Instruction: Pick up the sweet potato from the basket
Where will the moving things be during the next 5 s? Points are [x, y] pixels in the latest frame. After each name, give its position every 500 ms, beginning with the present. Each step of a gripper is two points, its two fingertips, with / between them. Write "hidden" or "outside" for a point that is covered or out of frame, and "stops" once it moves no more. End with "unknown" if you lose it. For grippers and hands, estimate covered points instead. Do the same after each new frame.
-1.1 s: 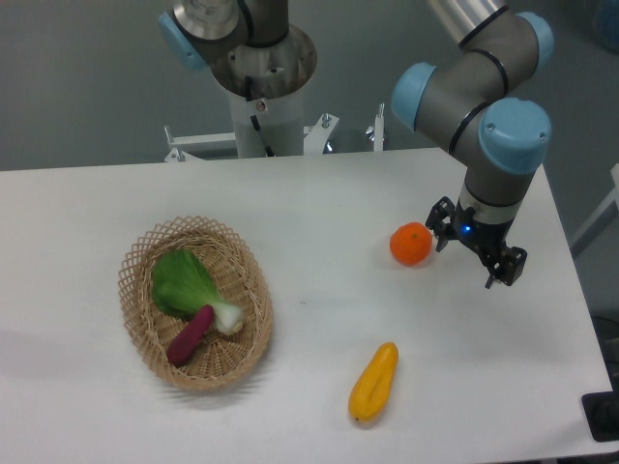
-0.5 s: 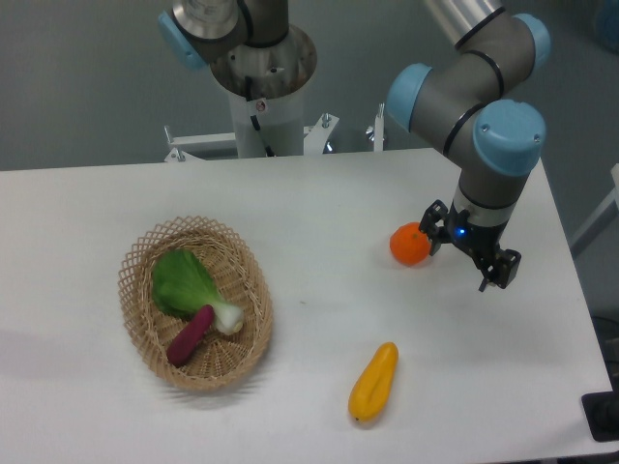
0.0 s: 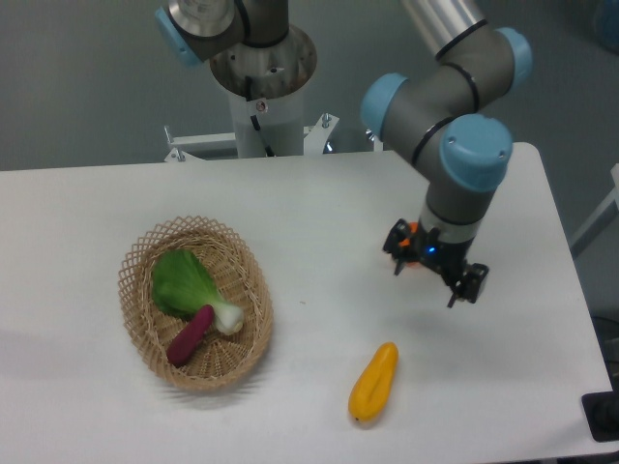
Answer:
purple sweet potato: [191, 335] [191, 335] [191, 335] [191, 335] [191, 335] [190, 336] [188, 339] [190, 334] [238, 329] [312, 310] [383, 289]
gripper: [453, 301]/[404, 271] [382, 326]/[332, 297] [303, 343]/[254, 314] [239, 335]/[195, 303] [223, 333]/[181, 303] [214, 336]/[180, 314] [196, 334]/[192, 332] [193, 330]/[190, 328] [241, 325]/[236, 323] [324, 301]/[319, 299] [398, 280]/[394, 277]

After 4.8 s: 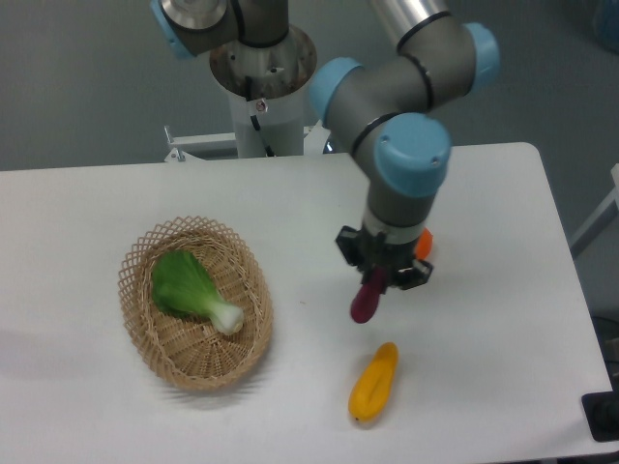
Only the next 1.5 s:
purple sweet potato: [372, 290] [405, 286] [437, 282] [462, 278]
gripper: [380, 283]/[376, 281] [436, 272]/[430, 269] [463, 273]/[456, 270] [470, 277]/[463, 273]

